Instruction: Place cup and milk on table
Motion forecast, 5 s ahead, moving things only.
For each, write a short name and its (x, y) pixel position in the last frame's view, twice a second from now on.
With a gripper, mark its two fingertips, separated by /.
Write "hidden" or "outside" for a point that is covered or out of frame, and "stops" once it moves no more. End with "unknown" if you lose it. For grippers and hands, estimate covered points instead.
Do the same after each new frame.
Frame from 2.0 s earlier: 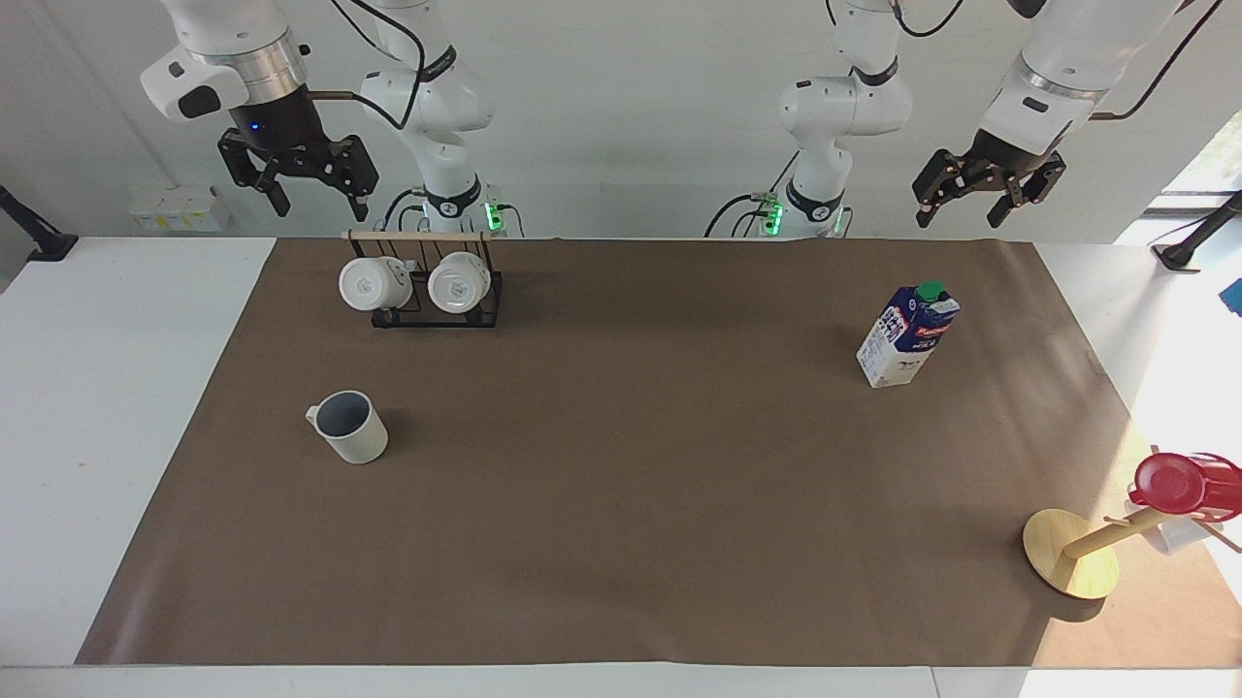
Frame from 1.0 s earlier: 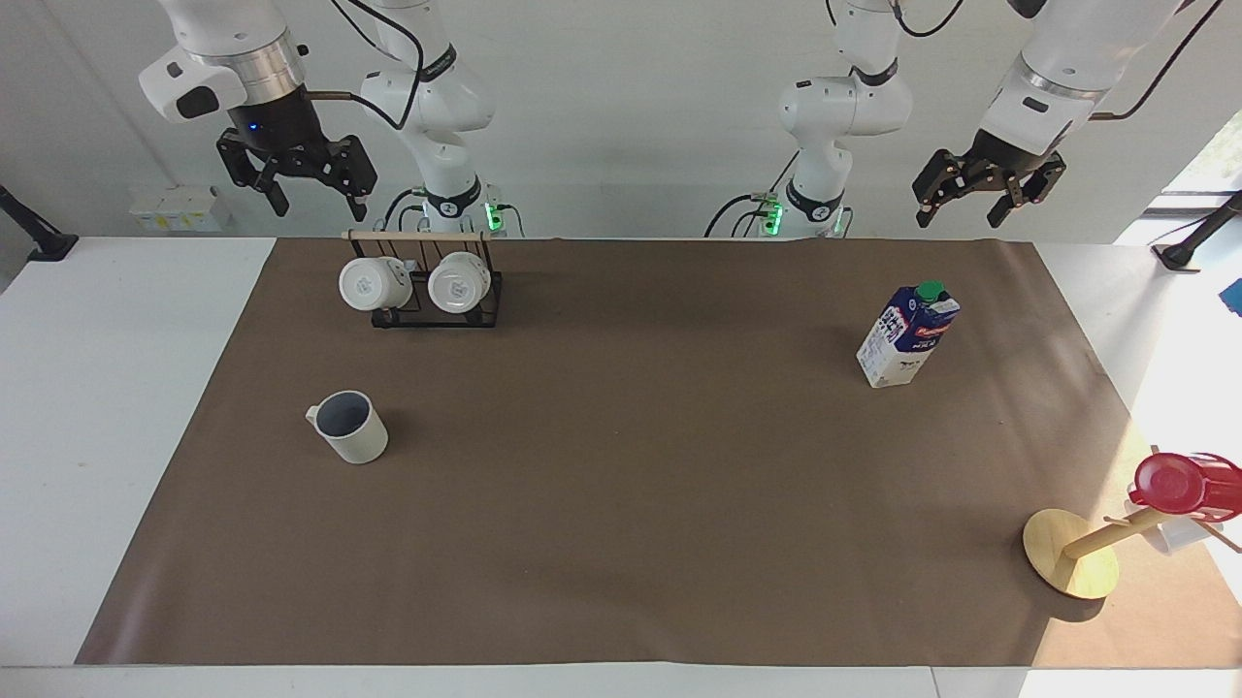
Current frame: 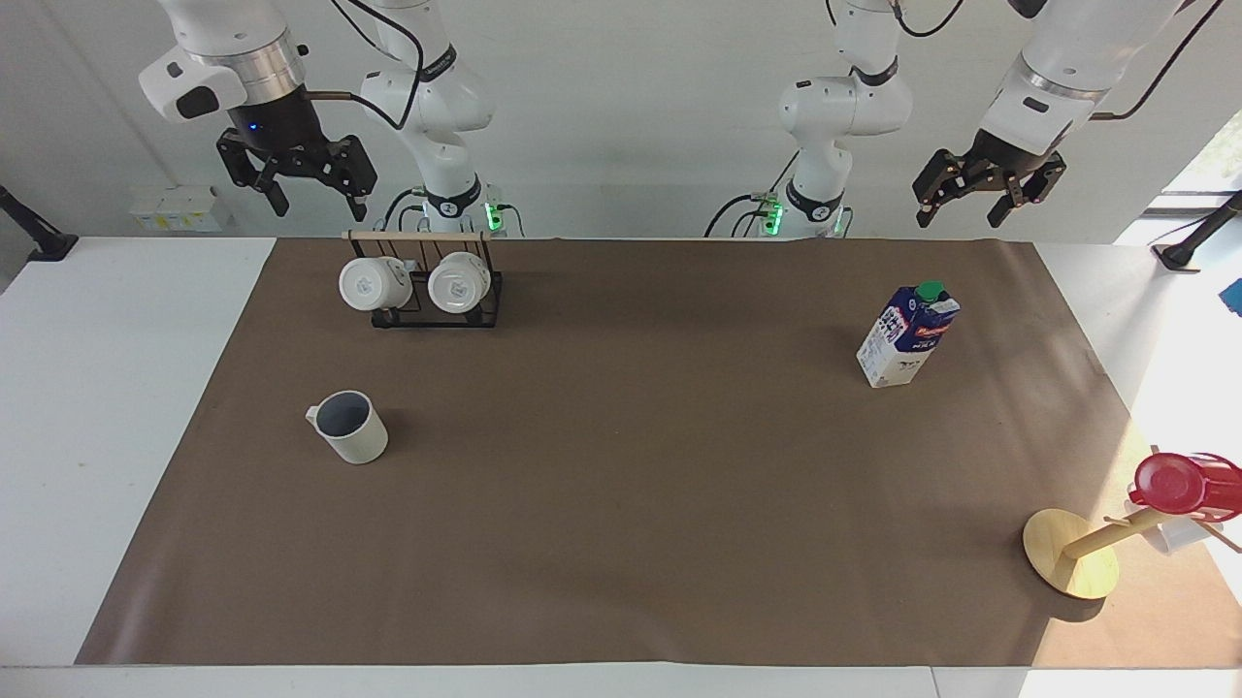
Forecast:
robot's left gripper: (927, 222)/(992, 221) (927, 222)/(992, 221) (930, 222)/(995, 221) (931, 220)/(996, 219) (923, 215)/(986, 213) (939, 217)/(997, 211) (955, 225)/(1011, 218) (941, 225)/(997, 218) (935, 228)/(991, 221) (929, 231)/(985, 225) (928, 244)/(984, 239)
robot's right gripper: (285, 211)/(357, 216) (285, 211)/(357, 216) (285, 211)/(357, 216) (285, 211)/(357, 216) (284, 211)/(356, 216) (277, 216)/(350, 222) (269, 223)/(342, 229) (275, 252)/(347, 258) (286, 278)/(356, 284) stops

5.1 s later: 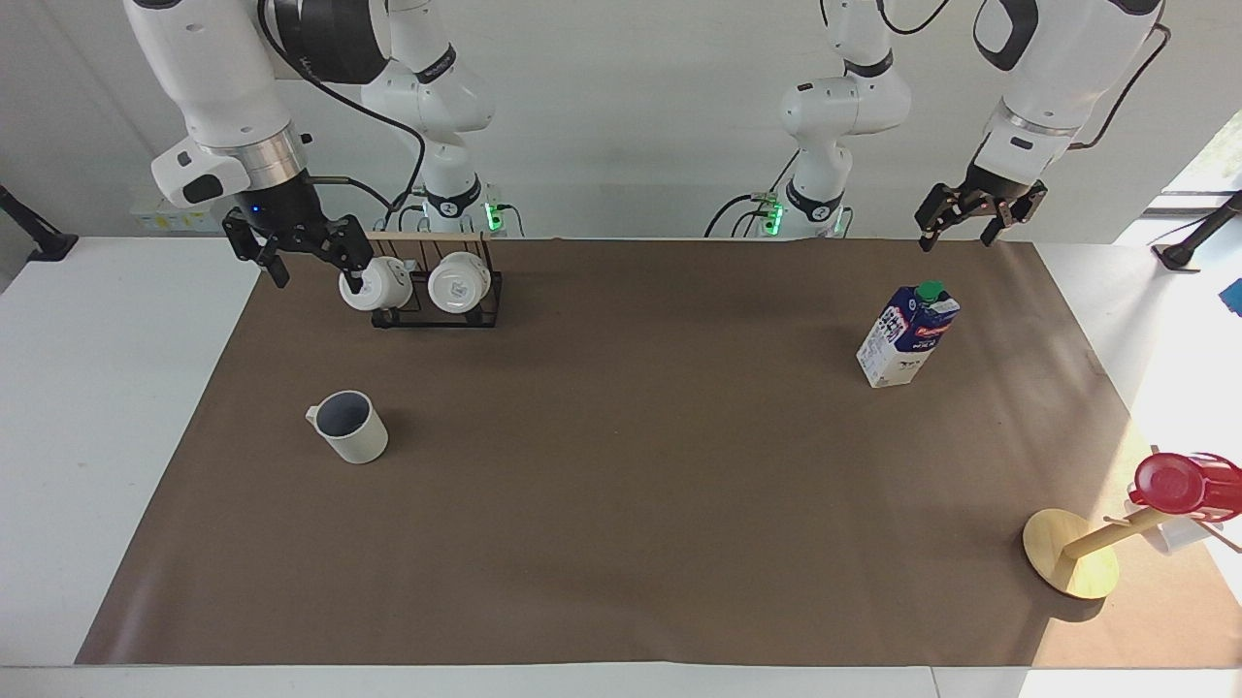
white mug with dark interior: (349, 427) (349, 427) (349, 427) (349, 427) (349, 427) (349, 427) (349, 427) (354, 421) (374, 402) (472, 384) (559, 363)
robot's left gripper: (928, 247)/(985, 242) (922, 249)/(980, 245) (922, 251)/(979, 246) (918, 268)/(975, 265) (915, 279)/(972, 279) (911, 289)/(967, 290) (906, 296)/(962, 297) (902, 302)/(958, 302) (899, 304)/(952, 304) (905, 307)/(943, 307) (914, 304)/(948, 305)
robot's right gripper: (285, 283)/(354, 289) (277, 290)/(347, 296) (275, 296)/(345, 302) (280, 364)/(343, 373) (304, 396)/(363, 403) (340, 406)/(388, 412) (352, 415)/(378, 418) (367, 422)/(371, 423) (396, 400)/(398, 401) (499, 375)/(501, 375) (587, 356)/(589, 356)

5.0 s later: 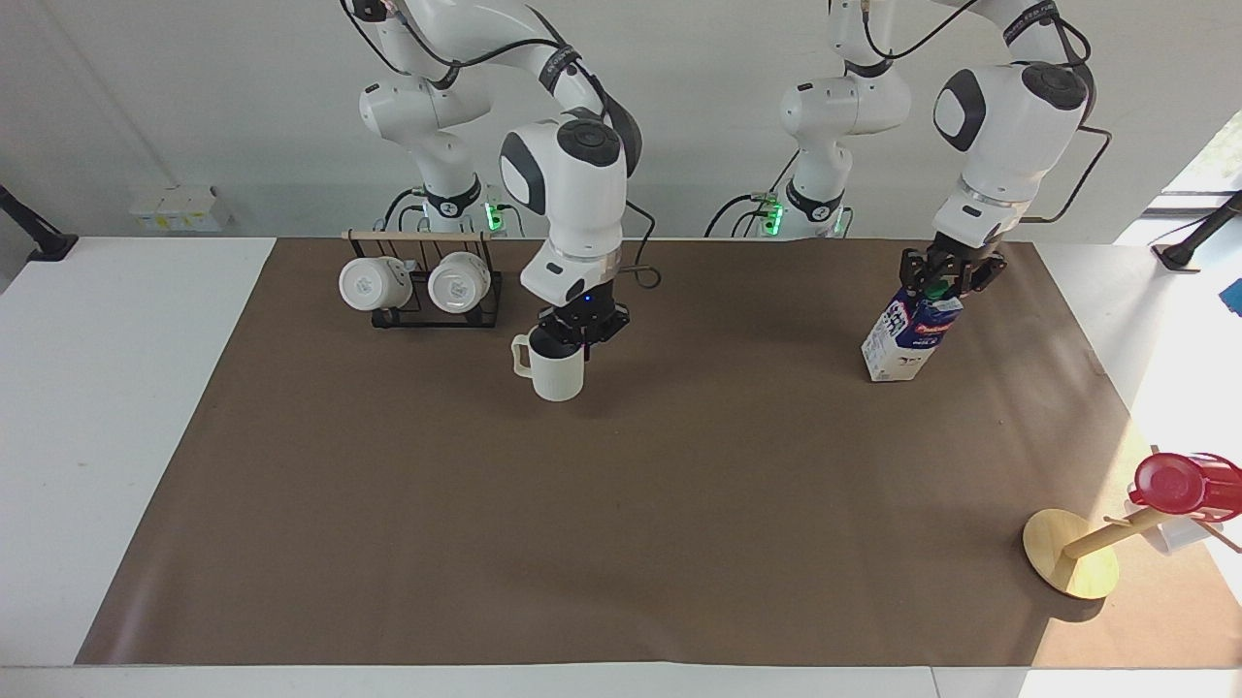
white mug with dark interior: (553, 364) (601, 356) (625, 354) (637, 353) stops
blue and white milk carton: (910, 332) (918, 325) (922, 320) (913, 315) (864, 311) (799, 310) (756, 318) (739, 324) (733, 325) (727, 326) (721, 327)
robot's left gripper: (913, 305)/(946, 305) (922, 296)/(954, 297) (928, 291)/(961, 291) (914, 285)/(947, 284) (873, 284)/(905, 282) (795, 274)/(824, 271) (753, 289)/(782, 287) (738, 297)/(767, 295) (732, 299)/(761, 297) (722, 301)/(752, 299) (710, 296)/(761, 294)
robot's right gripper: (581, 358)/(584, 358) (638, 356)/(640, 356) (654, 356)/(656, 356) (650, 348)/(672, 348) (618, 330)/(675, 329) (484, 315)/(548, 320) (361, 298)/(429, 304) (342, 274)/(410, 279) (335, 271)/(403, 278) (332, 259)/(400, 264) (332, 261)/(400, 265)

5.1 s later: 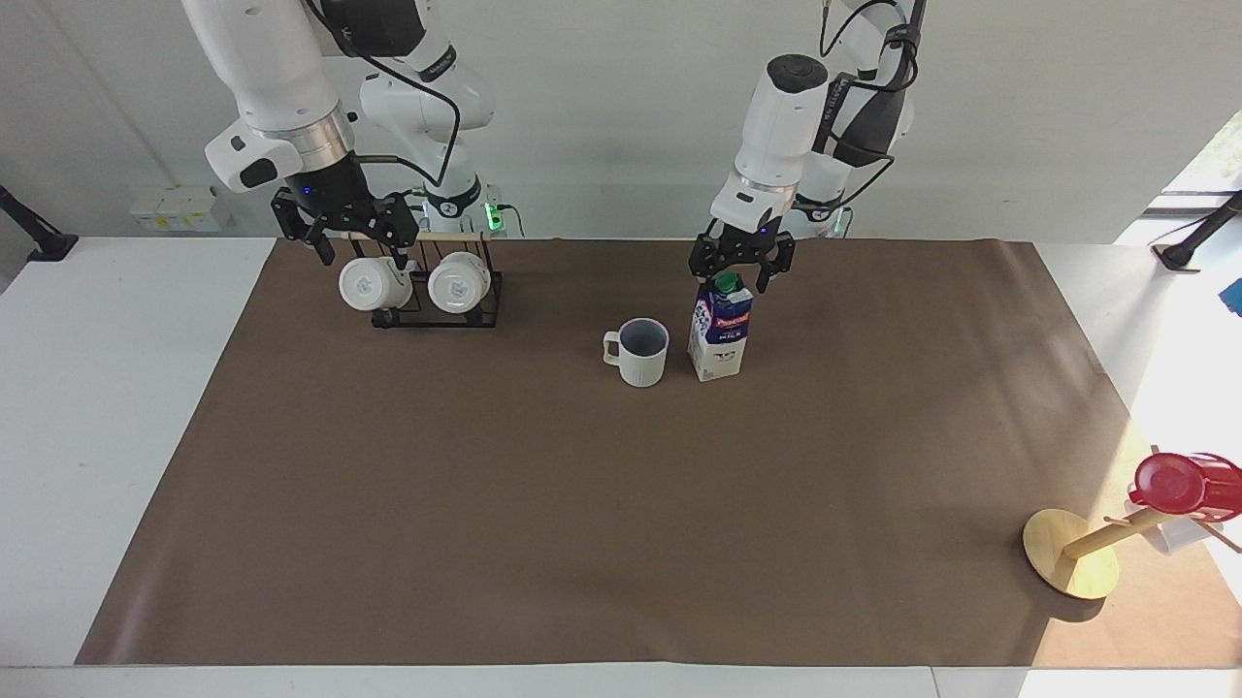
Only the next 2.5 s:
robot's left gripper: (706, 294)/(758, 291) (712, 253)/(768, 250) (816, 232)/(875, 226) (900, 216)/(963, 212) (914, 221)/(978, 218) (915, 221)/(979, 218)

